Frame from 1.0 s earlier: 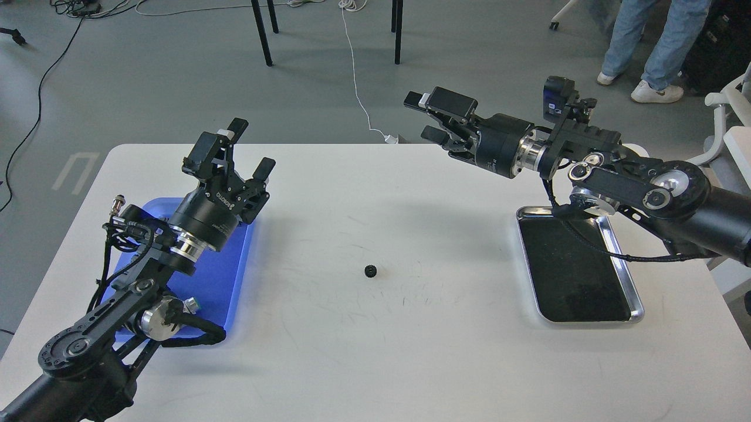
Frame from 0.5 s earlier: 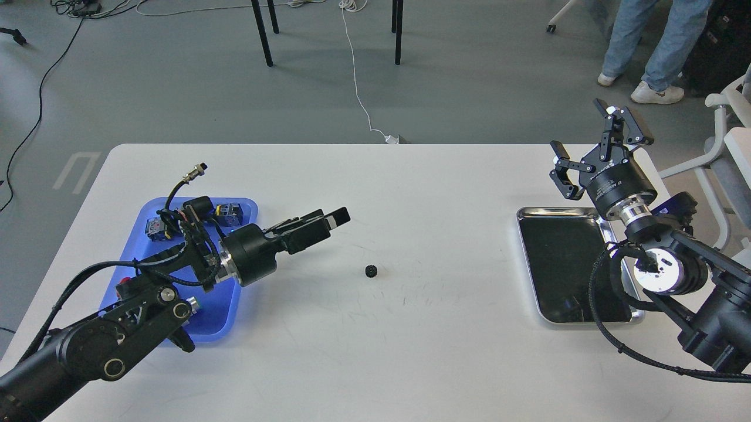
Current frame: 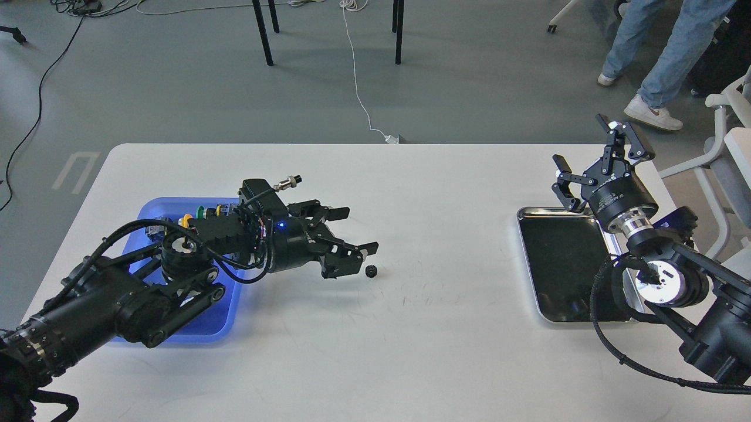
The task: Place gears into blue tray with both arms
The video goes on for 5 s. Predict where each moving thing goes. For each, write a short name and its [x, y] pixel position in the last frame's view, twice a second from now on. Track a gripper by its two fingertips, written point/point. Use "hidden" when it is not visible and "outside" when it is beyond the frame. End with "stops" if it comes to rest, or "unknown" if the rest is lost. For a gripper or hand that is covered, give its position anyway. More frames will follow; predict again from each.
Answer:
small black gear: [371, 271] [371, 271] [371, 271] [371, 271] [371, 271] [328, 222] [232, 220] [211, 248] [202, 260] stops
robot's left gripper: [377, 246]/[351, 215] [383, 269]/[362, 236] [378, 274]/[365, 252] [382, 275]/[371, 256] [378, 276]/[374, 268] [372, 233]/[368, 227] [231, 227]/[226, 219] [212, 269]/[187, 238] [250, 172]/[218, 157] [244, 82]/[249, 117] [213, 88]/[245, 126]

